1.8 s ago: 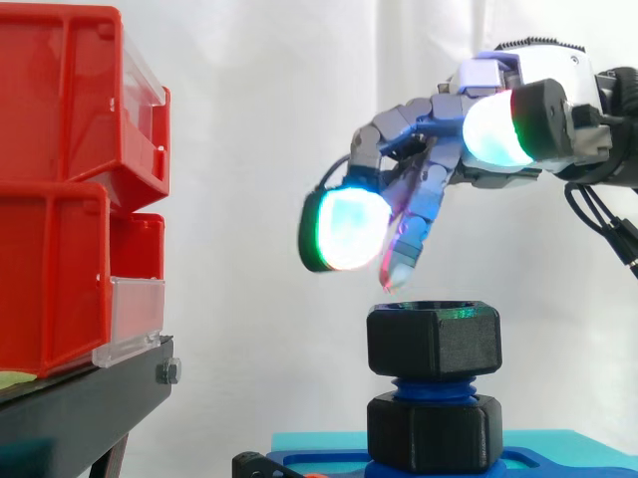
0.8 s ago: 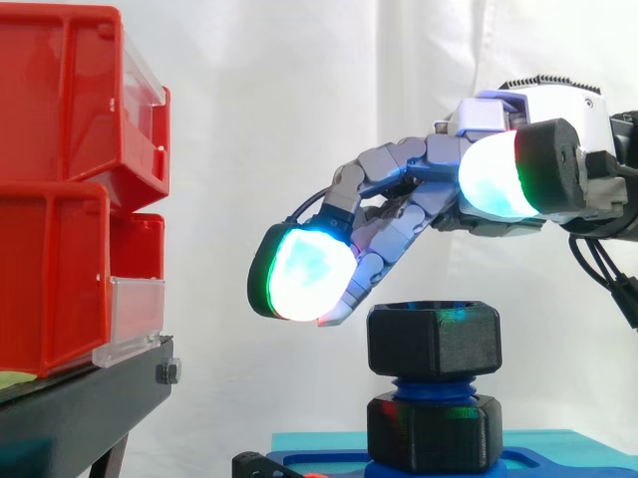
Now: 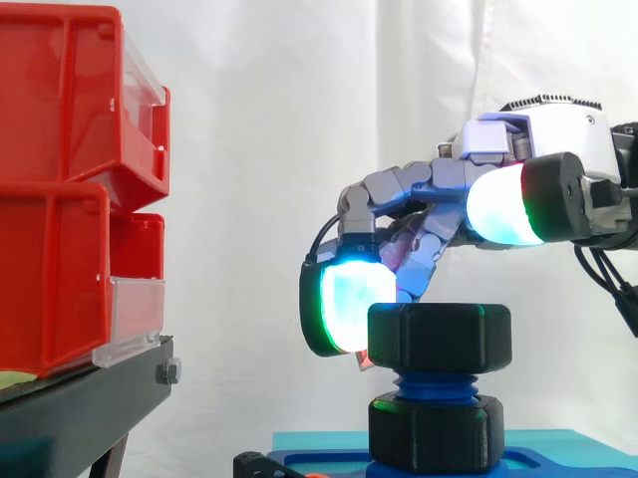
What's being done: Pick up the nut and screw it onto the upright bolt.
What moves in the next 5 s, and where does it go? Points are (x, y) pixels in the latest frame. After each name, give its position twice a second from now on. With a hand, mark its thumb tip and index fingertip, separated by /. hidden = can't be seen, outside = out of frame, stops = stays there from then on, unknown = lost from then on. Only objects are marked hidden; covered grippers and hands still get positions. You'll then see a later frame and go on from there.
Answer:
five-fingered robot hand: (498, 205)/(358, 348) (493, 222)/(414, 356) (492, 200)/(385, 337) (483, 150)/(305, 273) (489, 139)/(273, 258) (505, 154)/(272, 275) (520, 169)/(271, 291) (526, 176)/(289, 309) (532, 187)/(310, 326) (535, 200)/(344, 341) (533, 204)/(387, 343)

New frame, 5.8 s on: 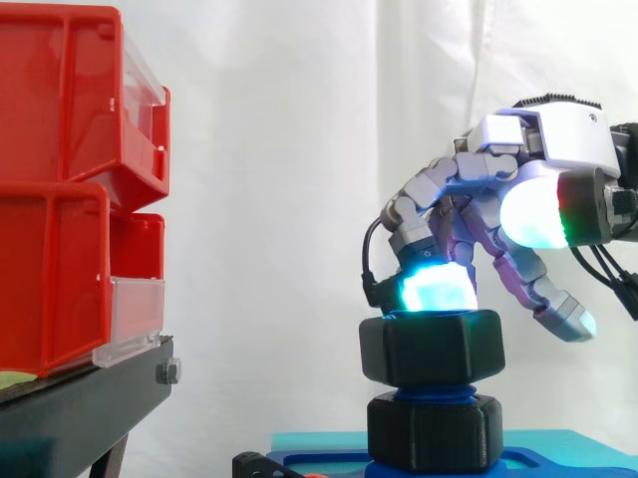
five-fingered robot hand: (530, 211)/(457, 346) (515, 138)/(400, 270) (503, 98)/(323, 225) (506, 130)/(262, 251) (520, 192)/(276, 320) (519, 207)/(314, 335) (518, 223)/(352, 350) (514, 232)/(376, 358) (497, 216)/(349, 342) (479, 201)/(323, 326) (463, 192)/(303, 324)

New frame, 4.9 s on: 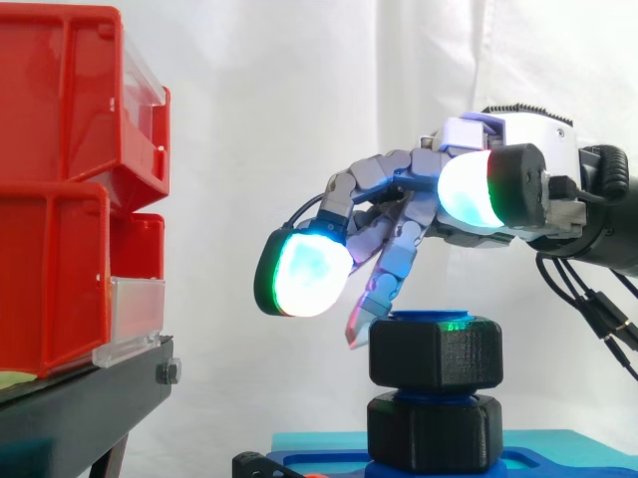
five-fingered robot hand: (466, 188)/(301, 313) (462, 202)/(324, 348) (464, 219)/(357, 359) (474, 235)/(389, 372) (469, 206)/(410, 333) (454, 145)/(311, 286) (465, 192)/(286, 348) (469, 206)/(321, 364) (468, 225)/(348, 364) (472, 206)/(384, 340) (475, 189)/(400, 318)

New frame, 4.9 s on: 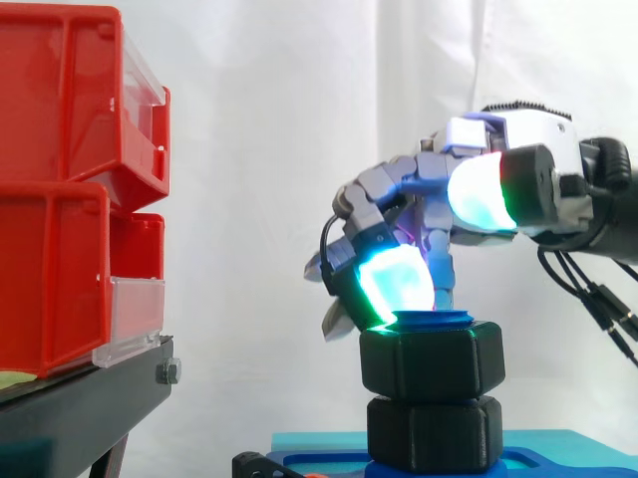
five-fingered robot hand: (476, 191)/(413, 320) (474, 181)/(350, 312) (473, 171)/(288, 305) (475, 173)/(241, 309) (485, 206)/(263, 344) (492, 219)/(292, 361) (497, 231)/(321, 373) (502, 236)/(351, 368) (504, 234)/(387, 362) (501, 203)/(421, 329) (493, 154)/(392, 281)

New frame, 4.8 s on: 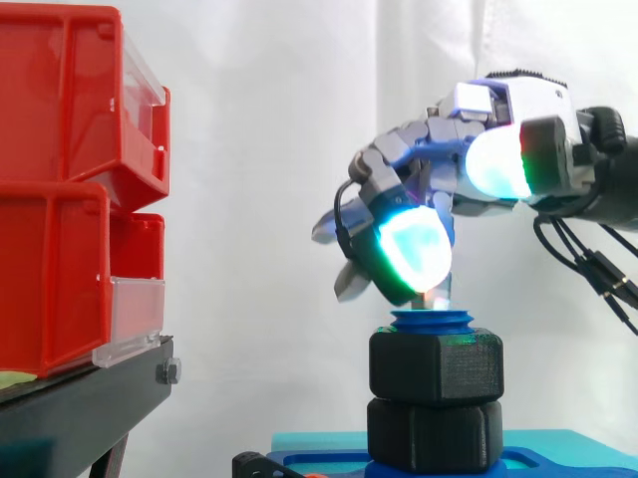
five-fingered robot hand: (495, 162)/(427, 288) (488, 142)/(341, 272) (496, 165)/(272, 293) (508, 194)/(286, 327) (505, 204)/(311, 338) (504, 227)/(348, 357) (507, 245)/(385, 367) (508, 240)/(405, 354) (502, 197)/(377, 310) (503, 215)/(310, 324) (512, 243)/(307, 359)

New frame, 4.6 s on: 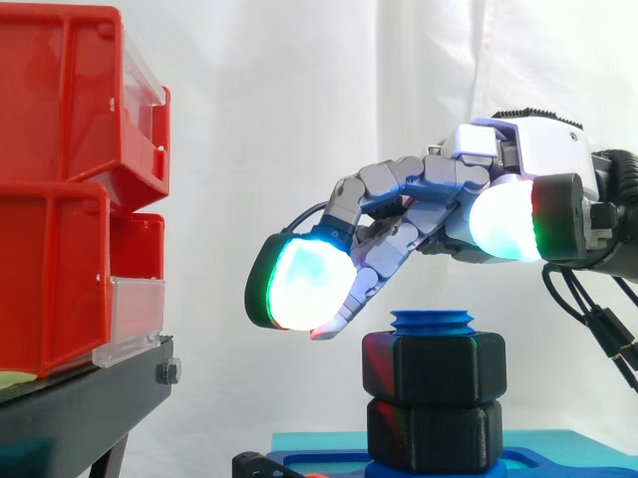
five-fingered robot hand: (503, 219)/(297, 327) (514, 249)/(309, 366) (513, 261)/(338, 374) (511, 272)/(366, 382) (510, 273)/(401, 385) (503, 238)/(410, 360) (488, 176)/(342, 315) (486, 200)/(295, 346) (491, 222)/(303, 379) (490, 239)/(338, 383) (488, 253)/(375, 392)

